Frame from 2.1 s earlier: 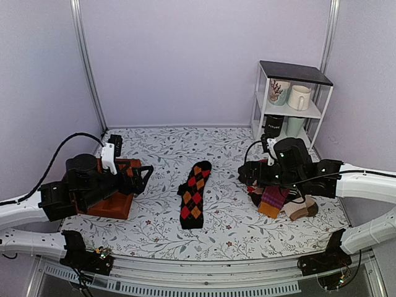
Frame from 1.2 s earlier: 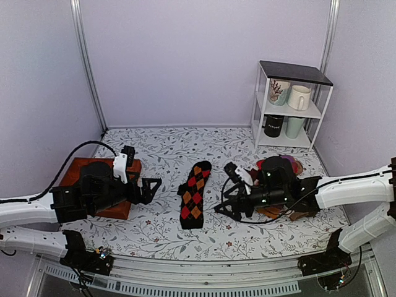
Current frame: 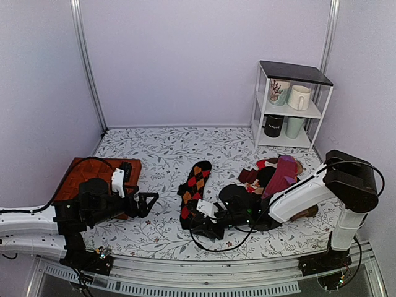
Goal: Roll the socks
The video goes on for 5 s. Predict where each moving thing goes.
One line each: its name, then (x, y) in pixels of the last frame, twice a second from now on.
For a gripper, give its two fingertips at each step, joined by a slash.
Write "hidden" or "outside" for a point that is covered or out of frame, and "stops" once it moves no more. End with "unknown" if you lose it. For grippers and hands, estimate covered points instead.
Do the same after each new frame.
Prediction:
black argyle socks: (194, 195) (194, 195) (194, 195) (194, 200) (194, 200) (194, 200) (194, 201) (195, 202) (196, 206) stops
robot's left gripper: (138, 188)/(158, 195) (143, 190)/(161, 198) (153, 194)/(167, 204) (166, 211)/(175, 224) (181, 218)/(187, 232) (184, 221)/(188, 232) (186, 226)/(188, 231) (190, 233)/(190, 233) (193, 237)/(193, 238) stops
robot's right gripper: (192, 231)/(194, 220) (196, 230)/(198, 221) (198, 224)/(198, 224) (195, 230)/(195, 230) (196, 230)/(196, 230) (196, 230)/(196, 230) (196, 231)/(196, 231) (198, 234)/(201, 228) (211, 235)/(213, 225) (205, 242)/(205, 231) (204, 238)/(205, 229)

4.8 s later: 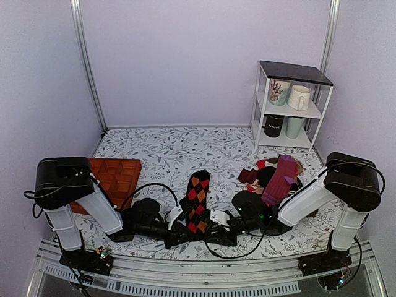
robot's left gripper: (195, 238)/(195, 238) (195, 238)/(195, 238) (195, 238)/(195, 238) (195, 237)/(195, 238) (181, 228)/(186, 237) (184, 229)/(188, 239) (190, 230)/(193, 238) (192, 235)/(193, 235) (187, 238)/(187, 238) stops
robot's right gripper: (204, 240)/(205, 230) (204, 236)/(205, 226) (203, 240)/(204, 231) (203, 234)/(203, 233) (200, 234)/(200, 234) (200, 234)/(200, 234) (199, 234)/(200, 234) (200, 235)/(200, 234) (203, 236)/(206, 231) (202, 245)/(201, 233) (198, 245)/(197, 233)

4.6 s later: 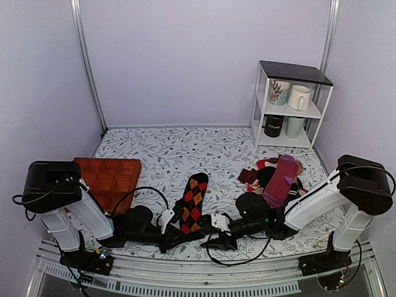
robot's left gripper: (189, 239)/(189, 239) (189, 239)/(189, 239) (189, 239)/(189, 239) (187, 236)/(190, 241) (176, 226)/(181, 234) (178, 234)/(181, 242) (181, 233)/(183, 242) (181, 233)/(184, 242) (183, 235)/(184, 238) (185, 239)/(185, 239) (185, 238)/(185, 238)
robot's right gripper: (201, 245)/(201, 233) (196, 244)/(196, 233) (197, 240)/(198, 231) (197, 234)/(197, 233) (195, 236)/(195, 236) (194, 236)/(194, 236) (194, 236)/(194, 236) (194, 236)/(194, 236) (194, 236)/(195, 236) (196, 238)/(198, 235) (208, 244)/(209, 234)

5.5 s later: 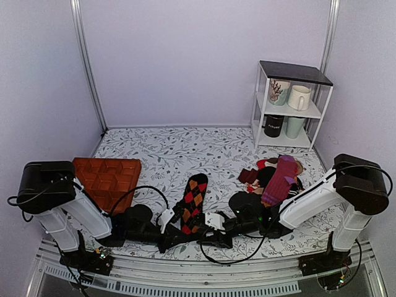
robot's left gripper: (187, 238)/(188, 238) (188, 239)/(188, 239) (187, 238)/(187, 238) (172, 223)/(175, 228) (180, 231)/(182, 238) (190, 231)/(192, 239) (191, 237)/(192, 238) (192, 238)/(192, 238) (186, 239)/(186, 239) stops
robot's right gripper: (197, 243)/(197, 232) (197, 242)/(197, 234) (195, 236)/(196, 235) (196, 236)/(196, 235) (197, 235)/(197, 235) (198, 235)/(198, 235) (199, 236)/(199, 236) (201, 237)/(203, 233) (209, 242)/(209, 231) (198, 248)/(197, 236) (195, 244)/(195, 236)

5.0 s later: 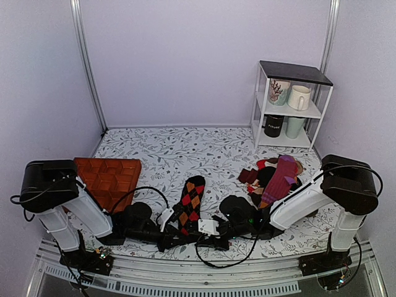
robot's left gripper: (188, 241)/(188, 241) (188, 241)/(188, 241) (188, 241)/(188, 241) (188, 241)/(188, 241) (176, 222)/(178, 226) (178, 236)/(180, 241) (182, 235)/(185, 241) (182, 233)/(187, 244) (185, 238)/(185, 239) (187, 242)/(187, 242) (189, 244)/(190, 244)
robot's right gripper: (195, 244)/(195, 236) (196, 242)/(195, 231) (194, 243)/(193, 235) (194, 239)/(194, 238) (191, 238)/(191, 238) (193, 238)/(193, 238) (193, 238)/(193, 238) (193, 238)/(193, 238) (193, 239)/(194, 238) (206, 239)/(208, 231) (199, 243)/(198, 232)

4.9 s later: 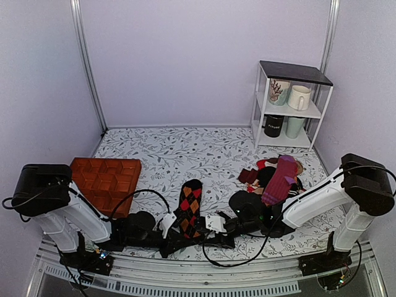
black argyle socks: (189, 212) (190, 213) (190, 213) (192, 214) (192, 214) (192, 214) (190, 215) (192, 216) (194, 218) stops
robot's left gripper: (189, 243)/(189, 244) (190, 244)/(190, 245) (183, 240)/(186, 246) (181, 234)/(184, 243) (184, 235)/(188, 246) (184, 236)/(188, 246) (186, 242)/(186, 244) (186, 246)/(187, 247) (191, 250)/(192, 251) (193, 250)/(194, 251) (191, 244)/(194, 249)
robot's right gripper: (199, 243)/(198, 232) (198, 244)/(197, 236) (196, 242)/(196, 240) (195, 242)/(195, 241) (194, 242)/(194, 241) (194, 242)/(194, 241) (194, 243)/(194, 241) (207, 244)/(208, 234) (196, 244)/(196, 231) (200, 251)/(199, 241) (199, 248)/(200, 245)

